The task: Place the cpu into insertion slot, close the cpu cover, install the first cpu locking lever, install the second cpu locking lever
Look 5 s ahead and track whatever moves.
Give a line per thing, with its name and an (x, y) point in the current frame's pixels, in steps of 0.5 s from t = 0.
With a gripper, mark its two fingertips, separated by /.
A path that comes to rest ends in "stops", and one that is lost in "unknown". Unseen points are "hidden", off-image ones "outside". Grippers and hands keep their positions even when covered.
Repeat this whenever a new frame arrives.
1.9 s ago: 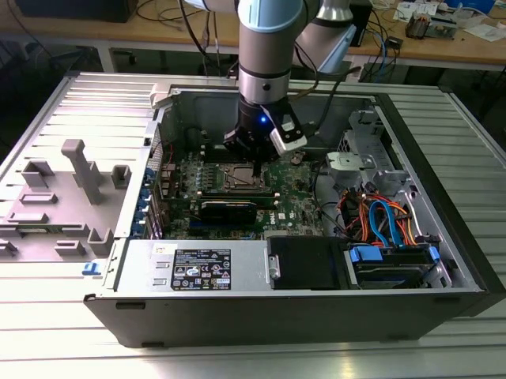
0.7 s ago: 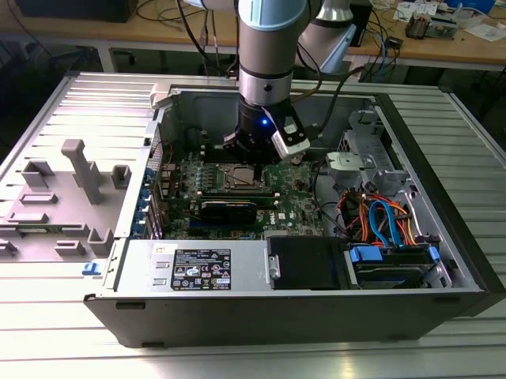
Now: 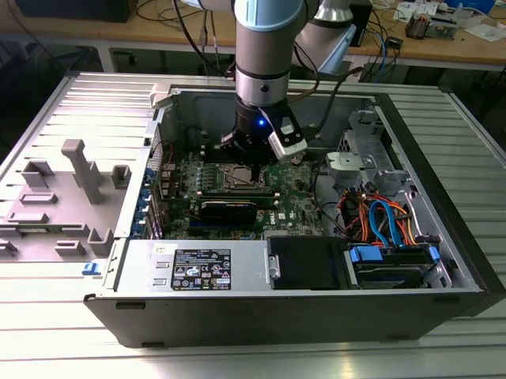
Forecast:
gripper: (255, 177)/(255, 177) (255, 177)/(255, 177) (255, 177)/(254, 177) (254, 181)/(254, 181) (252, 182)/(252, 182) (248, 181)/(248, 181) stops

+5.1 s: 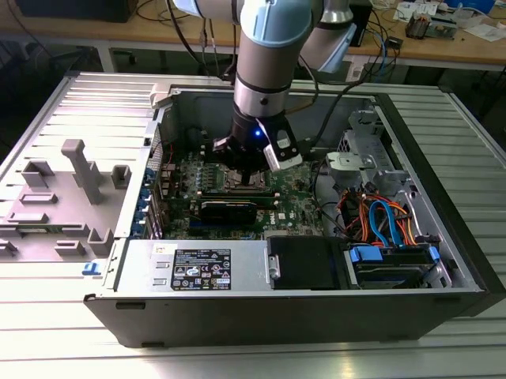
gripper: (246, 180)/(245, 180) (246, 179)/(246, 179) (244, 180)/(244, 180) (242, 179)/(241, 179) (239, 179)/(239, 179) (237, 181)/(237, 181) (234, 184)/(234, 184) (230, 185)/(230, 185) (226, 185)/(226, 185) stops

